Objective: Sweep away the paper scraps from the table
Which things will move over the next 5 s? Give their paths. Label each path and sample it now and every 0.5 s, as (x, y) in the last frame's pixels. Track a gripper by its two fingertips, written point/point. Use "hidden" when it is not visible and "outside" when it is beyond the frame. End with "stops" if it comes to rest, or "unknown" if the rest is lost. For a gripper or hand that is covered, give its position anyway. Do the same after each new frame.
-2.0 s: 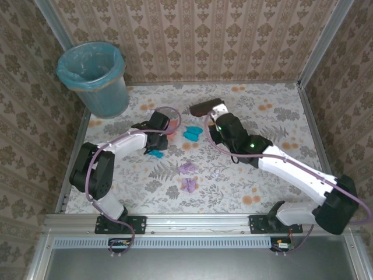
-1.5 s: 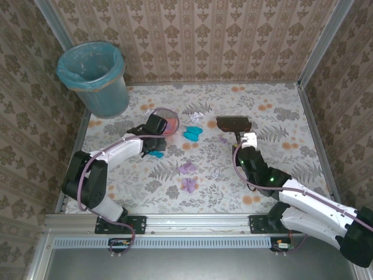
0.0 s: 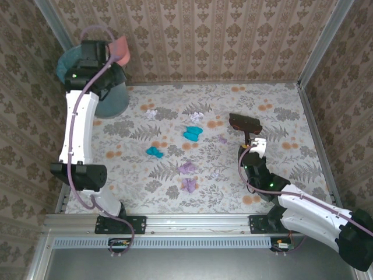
pink dustpan: (116, 52) (96, 40) (99, 39) (98, 36) (115, 28) (154, 56) (162, 111) (158, 151) (158, 167) (159, 174) (161, 170)
brown hand brush: (245, 125) (245, 128) (246, 128) (246, 128) (246, 127) (246, 126) (244, 126) (231, 125) (203, 128) (178, 132) (164, 139)
robot's left gripper: (116, 78)/(121, 75) (102, 62)/(103, 58) (107, 60)/(107, 55) (106, 55)/(105, 50) (115, 51)/(115, 46) (155, 78)/(157, 75) (155, 132)/(160, 132) (144, 172)/(149, 173) (143, 190)/(148, 191) (147, 192)/(152, 192) (149, 191)/(154, 191)
robot's right gripper: (245, 145)/(251, 146) (244, 147)/(250, 147) (244, 147)/(251, 147) (245, 146)/(251, 147) (245, 146)/(251, 147) (245, 146)/(251, 146) (245, 145)/(251, 146) (238, 145)/(244, 146) (219, 147)/(224, 146) (192, 144)/(198, 141) (175, 145)/(180, 141)

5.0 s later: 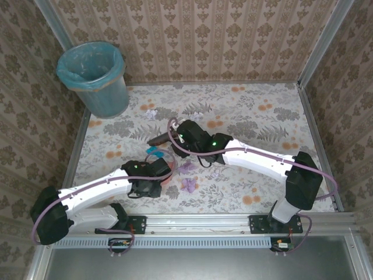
pink dustpan: (161, 170) (157, 166) (157, 162) (156, 159) (157, 157) (157, 157) (158, 156) (157, 152) (153, 136) (142, 103) (124, 70)
brown hand brush: (164, 139) (164, 151) (171, 149) (179, 145) (192, 134) (194, 136) (194, 136) (201, 135) (222, 127) (233, 126) (240, 125)
small blue paper scrap: (154, 152) (161, 156) (164, 158) (166, 159) hidden (162, 158) (162, 158) (162, 157) (159, 142) (147, 108) (127, 75)
robot's left gripper: (149, 191)/(154, 192) (148, 187)/(153, 187) (150, 184)/(155, 184) (151, 179)/(156, 179) (151, 179)/(163, 180) (149, 182)/(158, 182) (153, 178)/(157, 178) (152, 176)/(156, 176) (151, 164)/(156, 164) (143, 135)/(148, 134) (124, 95)/(129, 93)
robot's right gripper: (175, 145)/(181, 141) (175, 155)/(180, 151) (181, 161)/(186, 157) (191, 150)/(196, 147) (211, 147)/(216, 145) (210, 149)/(216, 147) (211, 150)/(216, 148) (213, 150)/(218, 148) (233, 146)/(239, 145) (240, 145)/(246, 146) (241, 145)/(247, 145)

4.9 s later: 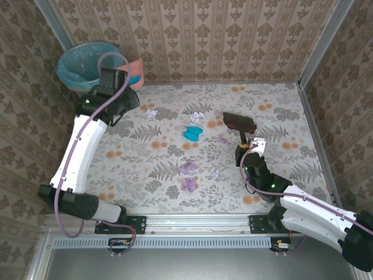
pink dustpan: (129, 76) (105, 49) (102, 39) (98, 44) (93, 44) (103, 36) (141, 61) (189, 136) (201, 166) (204, 178) (207, 183)
brown hand brush: (240, 125) (241, 124) (242, 123) (242, 124) (242, 124) (242, 124) (242, 125) (242, 126) (242, 123) (237, 133) (230, 146)
small blue paper scrap: (133, 80) (101, 57) hidden hidden hidden hidden hidden hidden hidden hidden hidden
robot's left gripper: (129, 101)/(133, 99) (111, 73)/(114, 70) (109, 61)/(109, 56) (110, 61)/(109, 57) (104, 61)/(102, 56) (108, 53)/(106, 49) (150, 80)/(152, 77) (174, 157)/(177, 157) (181, 184)/(184, 186) (180, 192)/(183, 195) (183, 195)/(186, 199)
robot's right gripper: (241, 145)/(247, 145) (242, 145)/(248, 145) (243, 144)/(249, 144) (242, 145)/(249, 145) (242, 145)/(249, 145) (242, 145)/(249, 145) (242, 145)/(249, 145) (243, 144)/(249, 145) (245, 137)/(252, 138) (244, 144)/(251, 144) (240, 152)/(247, 151)

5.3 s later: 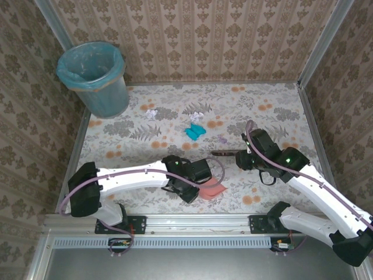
pink dustpan: (209, 185) (211, 180) (213, 177) (214, 175) (216, 172) (218, 169) (219, 168) (219, 167) (213, 155) (205, 141) (196, 127)
brown hand brush: (227, 153) (229, 157) (230, 150) (229, 132) (234, 141) (240, 149) (239, 157) (234, 162) (241, 155) (252, 145) (262, 134)
small purple paper scrap: (223, 139) (223, 139) (223, 139) (223, 141) (226, 150) (229, 160) (230, 163) (226, 167) (219, 158) (212, 145) (205, 131)
small white paper scrap: (213, 172) hidden hidden hidden hidden (224, 168) (224, 168) (224, 169) (218, 160) (210, 148) (202, 135)
robot's left gripper: (187, 194)/(190, 197) (190, 191)/(194, 194) (192, 186)/(196, 189) (193, 184)/(196, 187) (197, 180)/(200, 182) (198, 179)/(201, 182) (198, 179)/(202, 182) (201, 177)/(204, 180) (202, 175)/(206, 177) (202, 171)/(205, 173) (182, 150)/(187, 152)
robot's right gripper: (239, 157)/(246, 156) (237, 165)/(243, 163) (248, 155)/(255, 153) (233, 136)/(239, 136) (244, 159)/(250, 159) (252, 159)/(258, 158) (252, 161)/(259, 160) (244, 166)/(251, 164) (252, 162)/(259, 161) (272, 153)/(279, 153) (265, 150)/(271, 152)

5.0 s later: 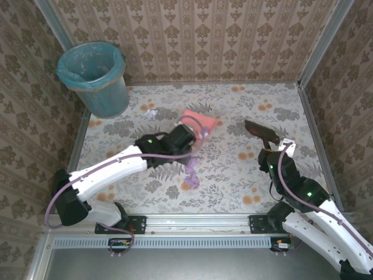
pink dustpan: (196, 127) (158, 91) (125, 61) (99, 42) (92, 38) (93, 38) (93, 37) (95, 30) (147, 38) (183, 103) (176, 141)
brown hand brush: (262, 134) (241, 136) (236, 135) (235, 136) (235, 135) (234, 135) (234, 135) (235, 135) (236, 134) (238, 131) (234, 132)
small purple paper scrap: (205, 131) (164, 95) hidden hidden hidden hidden hidden hidden hidden hidden hidden
small white paper scrap: (202, 135) (164, 98) (123, 71) hidden hidden hidden hidden hidden hidden hidden hidden
robot's left gripper: (182, 149)/(186, 151) (151, 118)/(156, 118) (128, 91)/(132, 88) (109, 65)/(110, 61) (104, 56)/(103, 51) (106, 55)/(104, 50) (105, 56)/(103, 52) (106, 51)/(103, 47) (161, 60)/(161, 57) (183, 125)/(186, 125) (159, 167)/(164, 168)
robot's right gripper: (264, 150)/(271, 152) (240, 153)/(246, 153) (239, 152)/(245, 153) (238, 153)/(244, 153) (238, 152)/(244, 152) (238, 152)/(244, 152) (238, 152)/(244, 152) (238, 152)/(244, 152) (239, 151)/(245, 151) (243, 150)/(248, 150) (239, 152)/(245, 152)

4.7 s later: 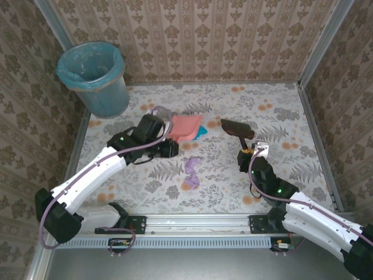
pink dustpan: (185, 128) (171, 150) (176, 149) (178, 148) (178, 148) (178, 148) (176, 146) (173, 143) (168, 137) (164, 123) (157, 96)
brown hand brush: (238, 131) (231, 133) (227, 129) (214, 129) (202, 136) (199, 135) (193, 134) (194, 132) (214, 125) (232, 129) (231, 129)
large blue paper scrap: (196, 131) (196, 131) (196, 131) (192, 133) (184, 140) (178, 145) (175, 145) (172, 141) (170, 135) (166, 123) (154, 96)
robot's left gripper: (173, 149)/(177, 149) (157, 168)/(162, 169) (162, 167)/(166, 168) (164, 164)/(168, 165) (164, 163)/(168, 164) (164, 164)/(168, 166) (162, 165)/(166, 167) (160, 163)/(164, 164) (158, 157)/(163, 158) (155, 148)/(160, 149) (152, 124)/(157, 124)
robot's right gripper: (242, 150)/(248, 151) (237, 149)/(243, 149) (232, 137)/(238, 137) (223, 136)/(229, 136) (207, 144)/(212, 143) (214, 140)/(220, 139) (201, 139)/(207, 138) (197, 144)/(203, 142) (224, 141)/(230, 141) (237, 147)/(242, 147) (234, 147)/(240, 148)

